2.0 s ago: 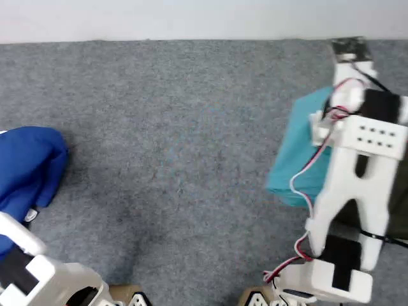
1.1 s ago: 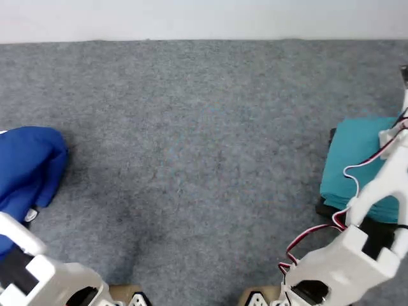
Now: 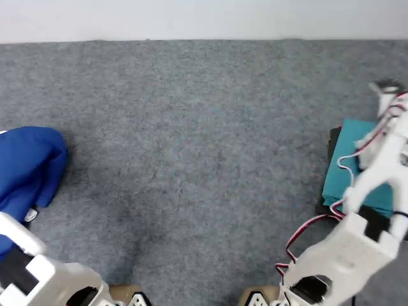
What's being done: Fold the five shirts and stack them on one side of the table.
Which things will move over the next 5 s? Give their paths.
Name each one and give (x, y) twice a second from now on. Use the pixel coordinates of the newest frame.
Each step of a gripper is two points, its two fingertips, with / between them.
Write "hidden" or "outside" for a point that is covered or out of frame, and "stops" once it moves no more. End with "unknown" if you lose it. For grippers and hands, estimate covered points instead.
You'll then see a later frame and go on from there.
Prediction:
blue printed shirt: (27, 173) (27, 173) (27, 173) (28, 173) (28, 169) (36, 167) (64, 170) (79, 171) (79, 171) (81, 163) (114, 170)
white shirt: (10, 169) (10, 169) (10, 169) (10, 169) (10, 169) hidden hidden (24, 198) (24, 197) (28, 194) (44, 186)
left gripper: outside outside outside (14, 210)/(2, 198) (30, 215)/(9, 200) (34, 195)/(24, 190) (62, 164)/(35, 162) (76, 161)/(40, 156) (75, 185)/(39, 174) (58, 161)/(52, 157) (100, 158)/(80, 153)
right gripper: (373, 164)/(394, 171) (399, 203)/(407, 209) outside (359, 158)/(372, 161) (321, 163)/(335, 162) stops

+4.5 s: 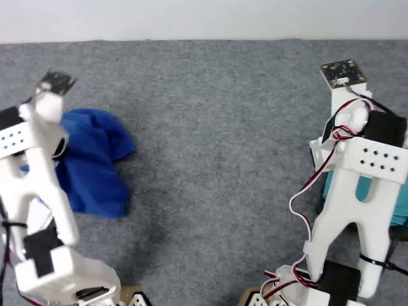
blue printed shirt: (79, 163) (112, 170) (144, 176) (150, 178) stops
white shirt: (27, 194) (43, 187) (59, 179) (62, 177) (60, 178) (59, 178) (37, 180) (36, 187) stops
left gripper: (55, 161)/(50, 157) (97, 159)/(78, 153) (140, 157)/(106, 149) (90, 181)/(60, 171) (59, 197)/(42, 189) (29, 213)/(23, 208) outside outside outside outside outside
right gripper: (321, 163)/(335, 162) (321, 163)/(335, 162) (321, 163)/(335, 162) (315, 165)/(329, 163) (293, 172)/(308, 168) (272, 180)/(287, 172) (272, 180)/(287, 172) (238, 184)/(255, 175) (200, 200)/(219, 192) (187, 201)/(206, 193) (208, 162)/(220, 163)

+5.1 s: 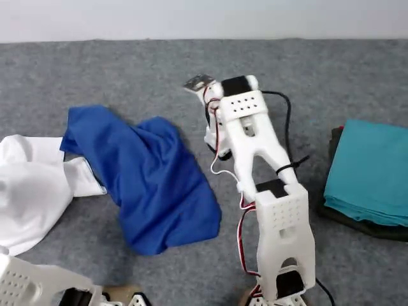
blue printed shirt: (150, 178) (150, 178) (151, 178) (170, 162) (190, 143) (194, 136) (193, 136) (193, 135) (183, 128) (171, 131) (177, 149)
left gripper: outside outside outside outside outside (15, 171)/(1, 175) (15, 171)/(1, 175) (15, 171)/(1, 175) (23, 165)/(4, 170) (25, 160)/(6, 164) (41, 166)/(23, 166)
right gripper: (215, 153)/(228, 156) (184, 178)/(196, 179) (162, 197)/(173, 195) (205, 163)/(211, 161) (238, 134)/(246, 132) (227, 137)/(241, 132) (212, 160)/(225, 144) (212, 159)/(218, 148) (203, 118)/(208, 115) (182, 85)/(187, 81) (189, 98)/(194, 94)

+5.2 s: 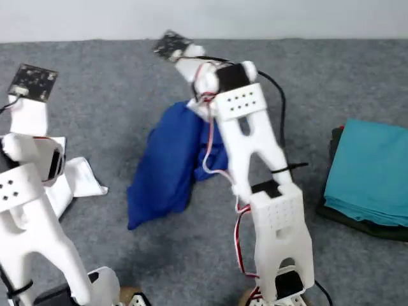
blue printed shirt: (184, 159) (210, 150) (226, 145) (226, 145) (226, 145) (226, 144) (228, 137) (228, 126) (213, 116) (185, 116) (184, 137)
left gripper: (54, 171)/(35, 169) (42, 177)/(23, 176) (35, 180)/(16, 180) (32, 181)/(14, 180) (25, 181)/(8, 181) (19, 183)/(3, 183) (19, 183)/(3, 183) (19, 183)/(3, 183) (19, 183)/(3, 183) (19, 183)/(3, 183) (37, 180)/(18, 178)
right gripper: (200, 112)/(205, 108) (233, 102)/(239, 99) (247, 107)/(258, 101) (227, 143)/(244, 134) (197, 198)/(213, 186) (188, 218)/(201, 208) (193, 183)/(202, 177) (199, 140)/(204, 136) (197, 38)/(203, 33) (191, 7)/(198, 3) (198, 57)/(203, 51)

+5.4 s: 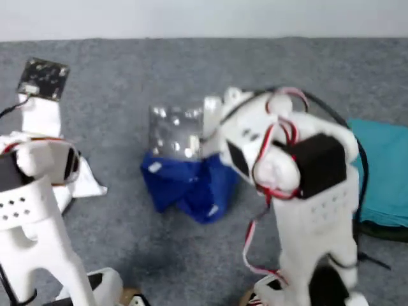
blue printed shirt: (194, 175) (203, 178) (212, 181) (216, 184) (216, 186) (217, 188) (217, 189) (218, 188) (221, 185) (216, 178) (210, 166)
left gripper: (70, 173)/(50, 169) (112, 169)/(92, 163) (153, 164)/(135, 158) (164, 176)/(145, 167) (154, 199)/(133, 185) (144, 222)/(122, 204) (154, 239)/(139, 215) (160, 251)/(154, 234) (159, 235)/(155, 229) (123, 181)/(119, 177) (81, 125)/(76, 122)
right gripper: (218, 148)/(224, 144) (254, 174)/(259, 171) (289, 200)/(295, 198) (309, 207)/(314, 205) (318, 201)/(323, 199) (327, 195)/(332, 192) (330, 193)/(335, 190) (331, 192)/(336, 189) (334, 188)/(339, 186) (332, 172)/(338, 170) (335, 147)/(342, 144)

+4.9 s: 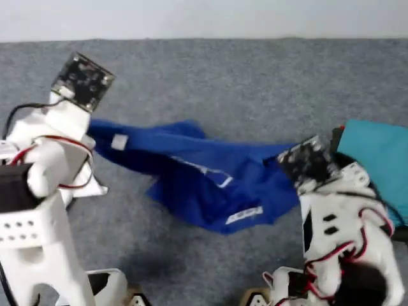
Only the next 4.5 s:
blue printed shirt: (210, 171) (209, 145) (208, 119) (206, 120) (205, 139) (203, 158) (203, 147) (205, 149) (206, 174) (207, 181)
left gripper: (88, 131)/(83, 128) (54, 101)/(49, 98) (21, 71)/(15, 69) (28, 67)/(22, 65) (62, 80)/(56, 78) (95, 93)/(90, 91) (106, 84)/(101, 81) (111, 97)/(106, 94) (113, 143)/(108, 139) (111, 163)/(105, 159)
right gripper: (330, 157)/(337, 154) (354, 105)/(362, 103) (378, 54)/(387, 51) (368, 39)/(376, 36) (334, 48)/(342, 44) (301, 57)/(308, 53) (289, 39)/(295, 35) (283, 55)/(288, 51) (281, 126)/(286, 123) (286, 162)/(291, 159)

